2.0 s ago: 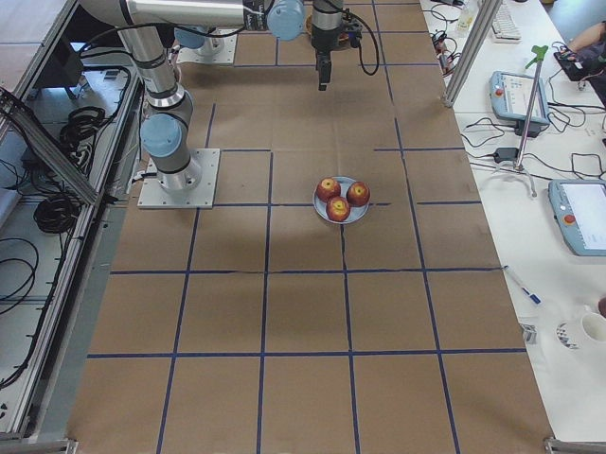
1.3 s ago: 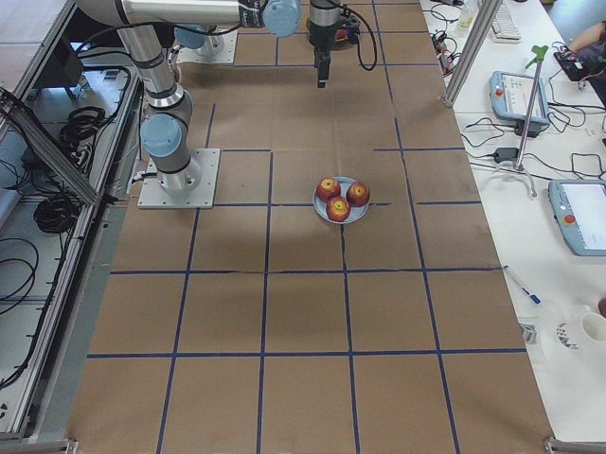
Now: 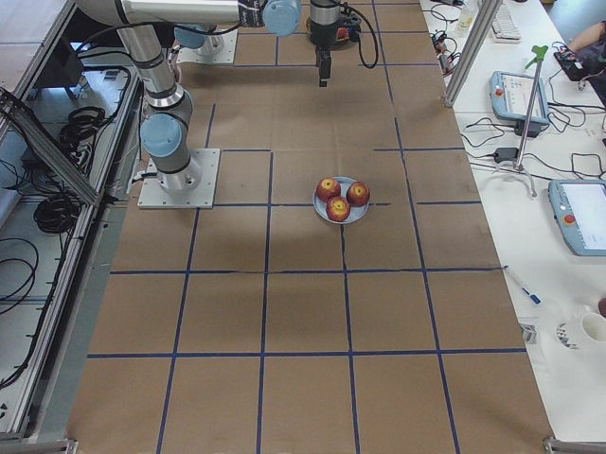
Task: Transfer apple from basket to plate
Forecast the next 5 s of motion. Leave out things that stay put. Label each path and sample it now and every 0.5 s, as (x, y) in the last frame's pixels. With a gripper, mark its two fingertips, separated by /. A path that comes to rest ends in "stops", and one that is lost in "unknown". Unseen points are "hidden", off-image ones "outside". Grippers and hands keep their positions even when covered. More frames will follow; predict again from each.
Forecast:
robot's left gripper: outside outside outside outside outside (334, 2)/(331, 14) (339, 14)/(337, 25) (338, 23)/(336, 34) (340, 29)/(338, 39) (339, 32)/(338, 41) (344, 28)/(343, 34)

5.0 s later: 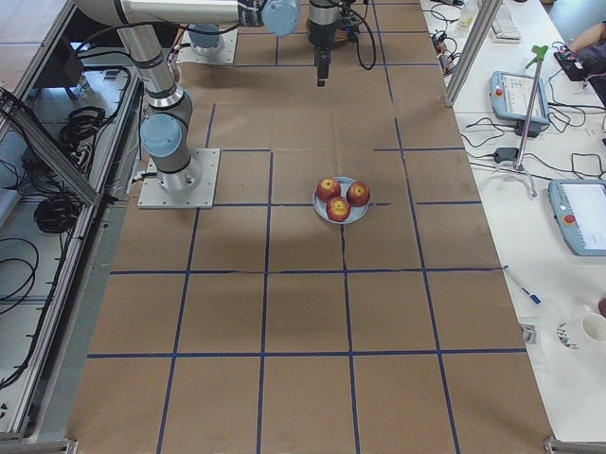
red-yellow apple: (338, 32) (340, 52) (342, 73) (337, 86) (333, 95) stops
robot's left gripper: (344, 28)/(343, 34) (345, 36)/(346, 44) (342, 75)/(343, 83) (334, 91)/(334, 99) (334, 95)/(334, 104) (334, 92)/(334, 105) (335, 87)/(335, 101) (337, 65)/(337, 78) (331, 24)/(330, 36) outside/(313, 2) outside
robot's right gripper: (318, 67)/(320, 86) (318, 67)/(320, 86) (318, 67)/(320, 86) (318, 67)/(320, 86) (318, 68)/(320, 86) (318, 68)/(320, 86) (318, 68)/(320, 86) (319, 68)/(321, 86) (321, 66)/(324, 85) (329, 63)/(332, 81) (343, 55)/(345, 71)

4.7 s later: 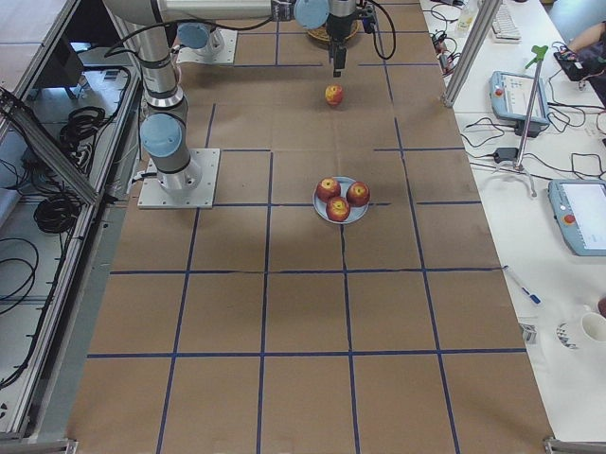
red-yellow apple: (333, 95) (333, 95) (333, 95) (333, 95) (333, 95) (333, 95) (340, 87) (349, 93) (358, 105) (349, 149) (343, 181)
robot's right gripper: (335, 58)/(338, 75) (347, 58)/(349, 73) (348, 71)/(351, 86) (345, 84)/(347, 99) (338, 87)/(340, 101) (335, 91)/(337, 105) (340, 90)/(342, 99) (351, 80)/(353, 90) (360, 111)/(365, 122) (350, 159)/(357, 173) (341, 178)/(347, 191)

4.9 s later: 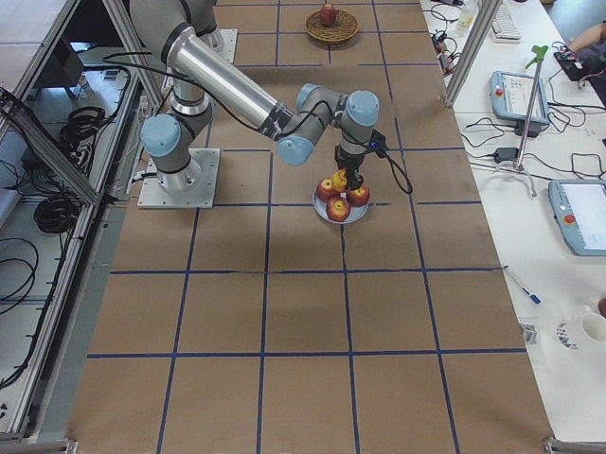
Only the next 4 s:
robot's right gripper: (341, 175)/(348, 188) (342, 180)/(349, 192) (342, 179)/(350, 195) (346, 170)/(358, 191) (352, 124)/(363, 146) (333, 69)/(340, 90) (312, 58)/(316, 77) (311, 68)/(312, 86) (312, 69)/(313, 87)

